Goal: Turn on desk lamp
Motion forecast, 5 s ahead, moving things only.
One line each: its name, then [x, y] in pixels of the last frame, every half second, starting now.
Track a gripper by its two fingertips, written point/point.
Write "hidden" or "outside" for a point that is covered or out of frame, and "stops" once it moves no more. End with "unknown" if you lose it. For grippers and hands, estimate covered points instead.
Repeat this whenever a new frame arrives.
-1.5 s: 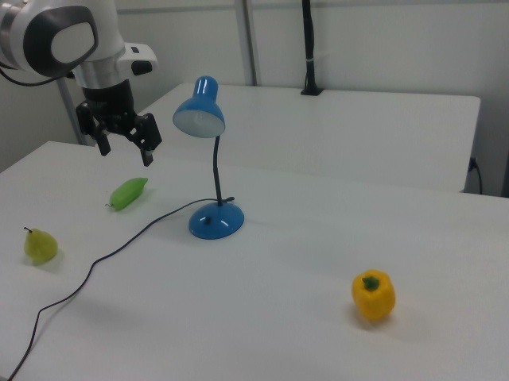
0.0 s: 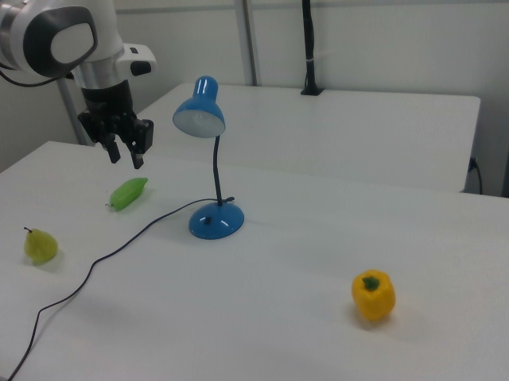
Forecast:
gripper: [148, 167]/[127, 163] [137, 166]/[136, 166] [133, 172]/[132, 172] [139, 188]/[139, 188] [158, 195]/[158, 195] [179, 202]/[179, 202] [191, 207]/[190, 207] [195, 212]/[195, 212] [200, 214]/[199, 214] [205, 220]/[205, 220] [211, 218]/[211, 218]

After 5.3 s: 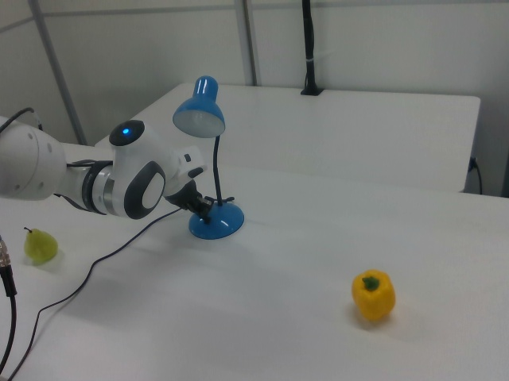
gripper: [214, 218]/[214, 218] [215, 219]/[214, 219] [215, 219]/[215, 219] [218, 219]/[218, 219] [218, 219]/[218, 219] [218, 219]/[218, 219] [218, 219]/[218, 219] [219, 219]/[218, 219] [222, 218]/[222, 218] [216, 217]/[216, 217] [185, 238]/[174, 236]

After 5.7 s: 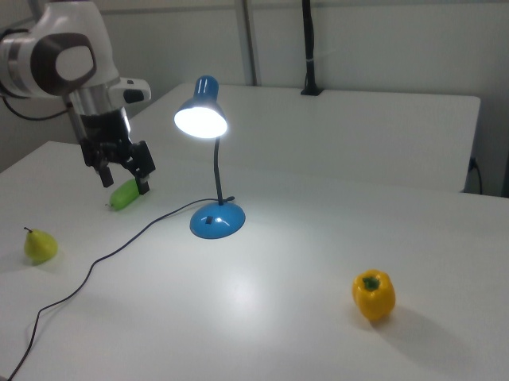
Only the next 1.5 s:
gripper: [153, 194]/[121, 188] [136, 171]/[104, 161] [163, 156]/[129, 144] [176, 162]/[142, 154]

